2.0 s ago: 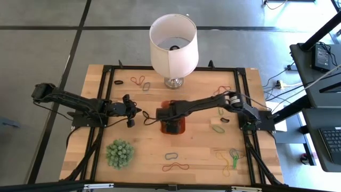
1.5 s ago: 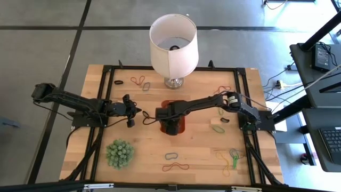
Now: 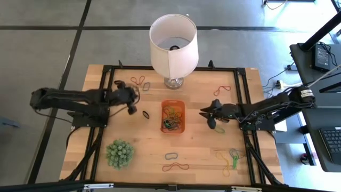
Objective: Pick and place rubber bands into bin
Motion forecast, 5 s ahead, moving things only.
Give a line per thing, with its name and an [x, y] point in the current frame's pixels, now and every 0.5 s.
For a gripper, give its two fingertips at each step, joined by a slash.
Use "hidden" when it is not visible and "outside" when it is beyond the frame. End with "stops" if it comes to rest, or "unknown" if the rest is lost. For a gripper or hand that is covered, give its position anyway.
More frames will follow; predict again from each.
black rubber band: [118, 82] [118, 82] [118, 82] [118, 82] [118, 82] [118, 82] [121, 85] [126, 92] [129, 97] hidden hidden
robot's left gripper: [138, 96]/[139, 97] [124, 80]/[128, 84] [121, 78]/[128, 81] [121, 80]/[128, 81] [122, 82]/[127, 84] [122, 83]/[125, 84] [123, 85]/[123, 85] [129, 91]/[129, 91] [146, 103]/[146, 103] [170, 110]/[170, 110] [176, 112]/[176, 112]

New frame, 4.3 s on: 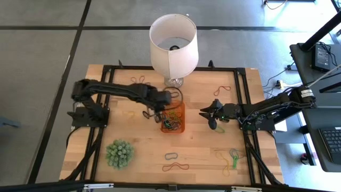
robot's left gripper: [162, 108]/[162, 108] [177, 113]/[177, 113] [176, 111]/[176, 113] [177, 110]/[177, 114] [166, 103]/[166, 104] [147, 112]/[147, 112] [143, 114]/[143, 114] [143, 117]/[143, 117] [141, 114]/[141, 114] [140, 112]/[140, 112] [139, 110]/[139, 110]
robot's right gripper: [199, 114]/[200, 111] [199, 114]/[200, 111] [199, 114]/[200, 111] [199, 114]/[200, 111] [199, 114]/[201, 111] [199, 113]/[200, 110] [197, 107]/[199, 103] [216, 105]/[219, 103] [221, 108]/[224, 106] [220, 105]/[220, 105] [203, 97]/[203, 97]

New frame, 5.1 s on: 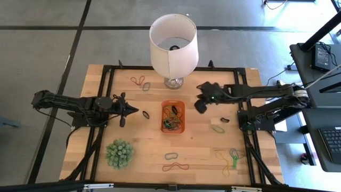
pale green rubber band: hidden [173, 114] hidden hidden [174, 121] stops
yellow rubber band: hidden hidden hidden hidden hidden hidden hidden hidden [128, 114] [130, 115] [140, 115]
robot's left gripper: [139, 110]/[139, 110] [139, 113]/[139, 113] [139, 113]/[139, 113] [139, 113]/[139, 113] [139, 112]/[139, 112] [140, 111]/[140, 111] [137, 114]/[137, 115] [131, 110]/[132, 113] [130, 110]/[131, 113] [132, 114]/[132, 114] [146, 106]/[146, 106]
robot's right gripper: [197, 97]/[197, 97] [174, 111]/[174, 111] [172, 121]/[172, 121] [172, 122]/[173, 118] [176, 114]/[178, 110] [197, 116]/[198, 112] [203, 119]/[204, 116] stops

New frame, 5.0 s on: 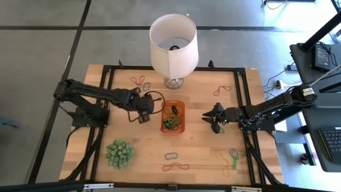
yellow rubber band: [140, 115] [161, 117] [173, 118] stops
robot's left gripper: [146, 106]/[146, 106] [172, 104]/[172, 104] [176, 113]/[176, 113] [175, 112]/[175, 116] [170, 108]/[170, 111] [154, 117]/[154, 117] [146, 112]/[146, 112] stops
robot's right gripper: [202, 119]/[203, 115] [201, 118]/[202, 115] [201, 118]/[202, 115] [201, 118]/[202, 115] [201, 118]/[202, 115] [202, 119]/[203, 116] [208, 123]/[208, 123] [227, 141]/[228, 140] [234, 149]/[237, 146] [236, 153]/[238, 149] [234, 151]/[234, 150]

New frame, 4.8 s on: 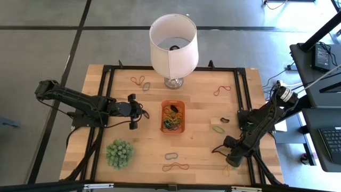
gray rubber band: hidden hidden [206, 134] [191, 126] [172, 116] hidden hidden hidden [172, 117] stops
bright green rubber band: [235, 162] [229, 158] [224, 154] stops
robot's left gripper: [146, 112]/[146, 112] [146, 112]/[146, 112] [147, 112]/[147, 112] [147, 112]/[147, 112] [147, 112]/[147, 112] [147, 112]/[147, 112] [147, 112]/[147, 112] [147, 112]/[147, 112] [149, 111]/[149, 112] [148, 92]/[151, 96] [141, 75]/[146, 77]
robot's right gripper: [236, 152]/[236, 151] [228, 149]/[228, 149] [213, 138]/[213, 138] [189, 118]/[189, 118] [171, 113]/[171, 113] [171, 117]/[171, 117] [173, 118]/[174, 115] [174, 114]/[175, 110] [191, 111]/[192, 107] [201, 113]/[201, 109] [200, 113]/[200, 109]

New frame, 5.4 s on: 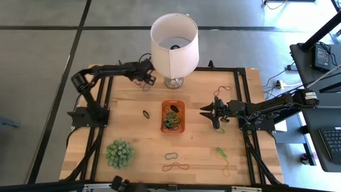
robot's left gripper: [142, 76]/[147, 78] [138, 82]/[143, 84] [139, 86]/[139, 86] [135, 86]/[135, 86] [137, 93]/[137, 93] [162, 100]/[162, 100] [178, 108]/[178, 108] [174, 115]/[174, 115] [174, 115]/[174, 115] [171, 115]/[171, 115] [169, 112]/[169, 112]

